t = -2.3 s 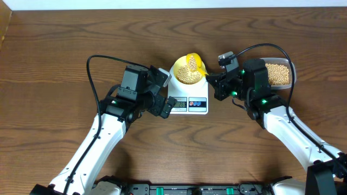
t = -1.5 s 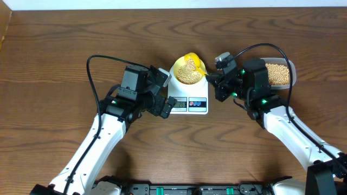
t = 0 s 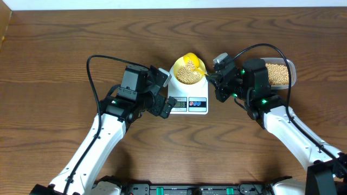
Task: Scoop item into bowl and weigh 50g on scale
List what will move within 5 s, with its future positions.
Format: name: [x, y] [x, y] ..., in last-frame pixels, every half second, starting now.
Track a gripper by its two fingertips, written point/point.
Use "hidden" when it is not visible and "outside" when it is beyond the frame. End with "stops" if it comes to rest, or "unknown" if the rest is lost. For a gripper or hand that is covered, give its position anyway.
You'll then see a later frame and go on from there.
yellow measuring scoop: [196, 64] [195, 64] [195, 63] [196, 61] [196, 59] [201, 54] [228, 42] [272, 58] [283, 69] [278, 72] [272, 74]
robot's right gripper: [207, 76]/[207, 76] [207, 76]/[207, 76] [208, 75]/[208, 75] [208, 71]/[208, 71] [207, 72]/[207, 72] [208, 65]/[208, 65] [232, 56]/[232, 56] [278, 72]/[278, 72] [282, 80]/[282, 80] [276, 85]/[276, 85] [264, 84]/[264, 84]

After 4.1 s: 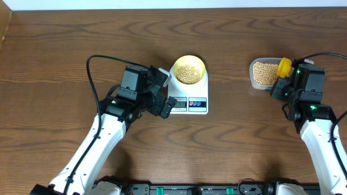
yellow measuring scoop: [283, 71] [277, 73] [270, 75] [269, 75] [271, 76] [275, 75] [277, 73] [278, 72] [277, 67] [272, 60] [254, 52]
robot's right gripper: [282, 81]/[282, 81] [274, 85]/[274, 85] [263, 84]/[263, 84] [267, 84]/[267, 84] [273, 83]/[273, 83] [280, 83]/[280, 83] [286, 82]/[286, 82] [285, 82]/[285, 82] [284, 78]/[284, 78] [283, 74]/[283, 74] [264, 65]/[264, 65]

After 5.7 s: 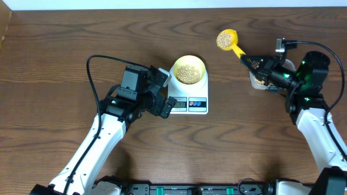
yellow measuring scoop: [232, 44] [218, 48] [204, 52] [196, 56] [195, 59] [196, 59] [197, 60] [197, 60] [199, 60] stops
robot's right gripper: [241, 57]/[241, 57] [225, 58]/[225, 58] [214, 63]/[214, 63] [207, 67]/[207, 67] [208, 71]/[208, 71] [209, 70]/[209, 70] [209, 71]/[209, 71] [209, 71]/[209, 71] [212, 71]/[212, 71] stops

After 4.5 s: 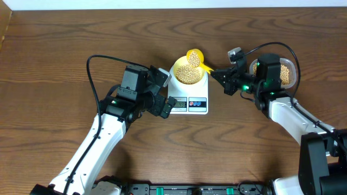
yellow measuring scoop: [200, 62] [201, 62] [202, 62] [205, 55] [221, 46] [236, 43] [249, 43] [263, 54] [271, 69] [277, 78] [279, 80]
robot's right gripper: [212, 72]/[212, 72] [213, 73]/[213, 73] [214, 72]/[214, 72] [215, 69]/[215, 69] [234, 57]/[234, 57] [248, 56]/[248, 56] [260, 55]/[260, 55] [274, 64]/[274, 64] [281, 79]/[281, 79] [284, 85]/[285, 87] [282, 83]/[291, 100]

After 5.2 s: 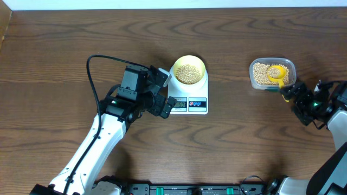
robot's right gripper: [282, 90]/[293, 108] [295, 81]/[311, 97] [291, 96]/[322, 100] [277, 118]/[306, 123] [277, 118]/[305, 124] [278, 118]/[306, 124] [266, 121]/[294, 123] [264, 119]/[295, 116] [257, 112]/[288, 106] [260, 110]/[292, 106] [261, 109]/[293, 106]

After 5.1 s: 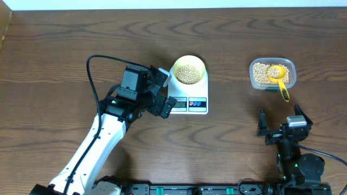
robot's left gripper: [154, 88]/[175, 102] [154, 88]/[175, 102] [154, 88]/[175, 102] [154, 88]/[175, 102] [154, 88]/[175, 102] [154, 88]/[175, 102] [154, 88]/[175, 102] [154, 88]/[175, 102] [154, 88]/[175, 102] [153, 89]/[175, 103] [136, 71]/[162, 84]

